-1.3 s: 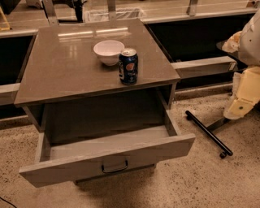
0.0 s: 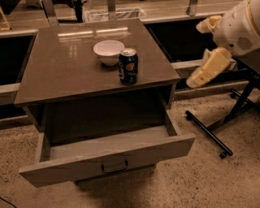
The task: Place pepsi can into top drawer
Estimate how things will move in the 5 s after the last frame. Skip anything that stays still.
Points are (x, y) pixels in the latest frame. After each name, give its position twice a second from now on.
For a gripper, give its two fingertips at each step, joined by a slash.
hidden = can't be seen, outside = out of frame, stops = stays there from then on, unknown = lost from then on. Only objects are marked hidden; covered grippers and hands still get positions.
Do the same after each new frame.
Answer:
blue Pepsi can: (128, 67) (128, 67) (128, 67) (128, 67) (128, 67) (128, 67) (128, 67) (123, 69) (114, 64) (107, 62) (109, 74)
white gripper with yellow fingers: (191, 83)/(199, 28) (144, 69)/(158, 24) (101, 65)/(115, 24) (104, 67)/(120, 27) (114, 73)/(131, 33) (119, 79)/(138, 41) (117, 82)/(137, 48) (112, 74)/(124, 54) (104, 65)/(113, 50) (98, 64)/(106, 46) (100, 79)/(103, 56)

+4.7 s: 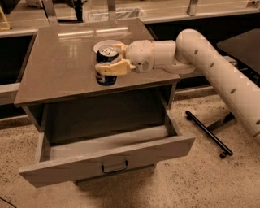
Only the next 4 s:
blue Pepsi can: (107, 65) (108, 77) (106, 86) (103, 104) (100, 121) (99, 123) (95, 123) stops
white gripper with yellow fingers: (97, 68)/(105, 49) (100, 82)/(102, 59) (98, 91)/(100, 69) (95, 109)/(97, 89) (92, 127)/(94, 108) (90, 129)/(95, 110) (87, 129)/(92, 112) stops

